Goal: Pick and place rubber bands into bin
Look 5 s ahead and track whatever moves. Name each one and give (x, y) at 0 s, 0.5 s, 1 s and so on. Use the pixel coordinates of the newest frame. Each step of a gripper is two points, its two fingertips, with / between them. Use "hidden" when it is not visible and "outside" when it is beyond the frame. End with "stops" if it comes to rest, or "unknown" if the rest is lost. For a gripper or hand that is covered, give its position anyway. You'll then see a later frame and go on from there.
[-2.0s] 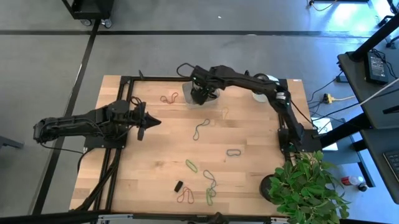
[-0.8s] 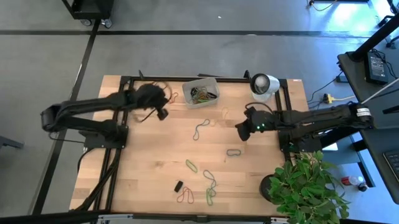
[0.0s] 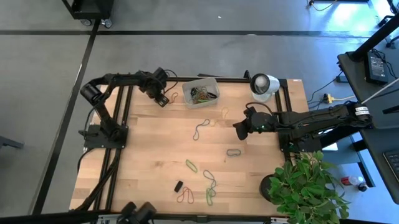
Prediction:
red rubber band: (169, 98) (169, 98) (169, 98) (164, 97) hidden hidden hidden hidden (200, 96) stops
robot's left gripper: (157, 100)/(159, 102) (162, 92)/(162, 92) (161, 98)/(163, 100) (156, 99)/(156, 99) (157, 89)/(157, 89) (178, 71)/(178, 71) (196, 83)/(196, 83) (198, 96)/(200, 99) (189, 85)/(194, 88) (169, 110)/(169, 110) (161, 127)/(161, 127)
robot's right gripper: (233, 126)/(233, 126) (233, 126)/(233, 126) (232, 125)/(232, 125) (232, 125)/(232, 125) (232, 125)/(232, 125) (232, 125)/(232, 125) (232, 125)/(232, 125) (232, 125)/(232, 125) (232, 125)/(232, 124) (232, 123)/(233, 121) (236, 143)/(237, 139)

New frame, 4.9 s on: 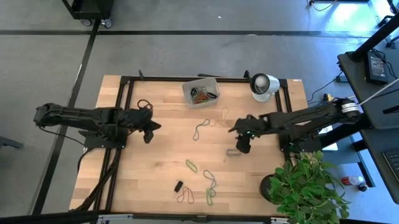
gray rubber band: (234, 152) hidden hidden hidden hidden hidden hidden hidden (198, 94) stops
robot's left gripper: (161, 126)/(161, 127) (160, 127)/(160, 127) (165, 128)/(165, 128) (165, 124)/(165, 125) (165, 123)/(165, 123) (165, 123)/(165, 124) (165, 123)/(165, 124) (165, 125)/(165, 125) (164, 127)/(164, 127) (167, 140)/(167, 140) (174, 160)/(174, 160)
robot's right gripper: (236, 139)/(238, 134) (234, 152)/(235, 148) (236, 152)/(236, 151) (223, 123)/(223, 123) (197, 92)/(197, 92) (199, 94)/(200, 92) (200, 89)/(204, 83) (200, 89)/(202, 85) (199, 115)/(199, 114) (222, 139)/(222, 139) (242, 148)/(242, 148)

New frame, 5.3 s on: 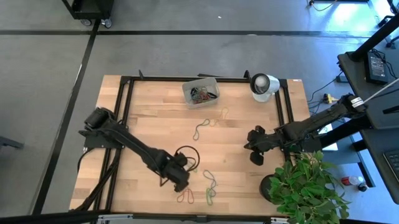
robot's left gripper: (177, 174)/(178, 174) (179, 180)/(183, 184) (180, 177)/(180, 178) (189, 130)/(189, 130) (193, 81)/(193, 81) (198, 89)/(199, 89) (197, 88)/(199, 92) (189, 88)/(192, 90) (174, 129)/(174, 129) (163, 142)/(164, 142) (167, 139)/(167, 139)
robot's right gripper: (244, 148)/(245, 148) (244, 149)/(244, 148) (244, 149)/(244, 148) (244, 148)/(244, 148) (242, 140)/(243, 140) (241, 135)/(241, 134) (241, 131)/(241, 131) (241, 131)/(241, 131) (239, 132)/(239, 132) (217, 134)/(217, 134) (211, 161)/(212, 160)

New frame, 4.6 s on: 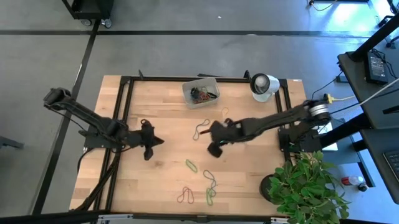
teal rubber band: (210, 183) (210, 183) (210, 183) hidden hidden hidden hidden hidden hidden (201, 93) (201, 93)
robot's left gripper: (164, 142)/(164, 142) (167, 138)/(167, 138) (167, 137)/(167, 137) (167, 137)/(167, 137) (167, 137)/(167, 137) (167, 136)/(167, 137) (167, 137)/(167, 137) (167, 137)/(167, 137) (167, 139)/(167, 139) (169, 140)/(169, 140) (188, 154)/(188, 157)
robot's right gripper: (213, 138)/(213, 138) (211, 166)/(212, 165) (209, 174)/(211, 170) (208, 160)/(208, 160) (199, 112)/(199, 111) (202, 83)/(202, 83) (200, 97)/(201, 96) (203, 92)/(207, 87) (207, 104)/(207, 104) (230, 132)/(230, 132) (243, 144)/(243, 144)

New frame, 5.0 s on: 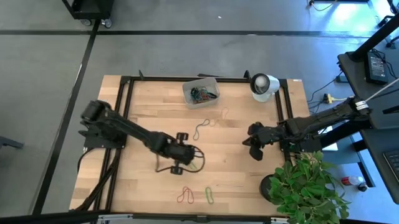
green rubber band: (191, 166) hidden hidden hidden hidden (201, 92) hidden hidden (199, 91) stops
robot's left gripper: (188, 154)/(188, 157) (188, 159)/(187, 163) (186, 159)/(186, 159) (198, 117)/(198, 117) (198, 88)/(198, 88) (196, 90)/(197, 93) (197, 78)/(199, 82) (204, 111)/(204, 111) (194, 140)/(194, 140) (177, 142)/(177, 142) (165, 146)/(165, 146)
robot's right gripper: (243, 144)/(243, 144) (243, 146)/(243, 146) (243, 146)/(243, 146) (239, 144)/(239, 144) (238, 133)/(238, 133) (238, 126)/(238, 126) (238, 126)/(238, 126) (238, 126)/(238, 126) (238, 126)/(238, 126) (219, 136)/(219, 136) (202, 163)/(202, 160)

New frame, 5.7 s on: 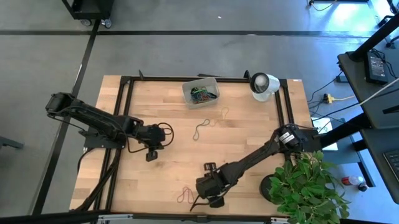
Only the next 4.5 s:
robot's left gripper: (163, 149)/(163, 149) (164, 150)/(164, 150) (164, 150)/(164, 150) (169, 139)/(169, 139) (169, 126)/(169, 126) (169, 128)/(169, 128) (164, 138)/(164, 138) (164, 150)/(164, 150) (176, 167)/(176, 167) (190, 184)/(189, 189)
robot's right gripper: (208, 191)/(207, 185) (208, 188)/(208, 187) (202, 155)/(202, 155) (191, 103)/(191, 103) (197, 94)/(197, 94) (197, 95)/(199, 91) (203, 94)/(205, 91) (216, 129)/(216, 129) (238, 151)/(238, 151) (243, 155)/(243, 155)

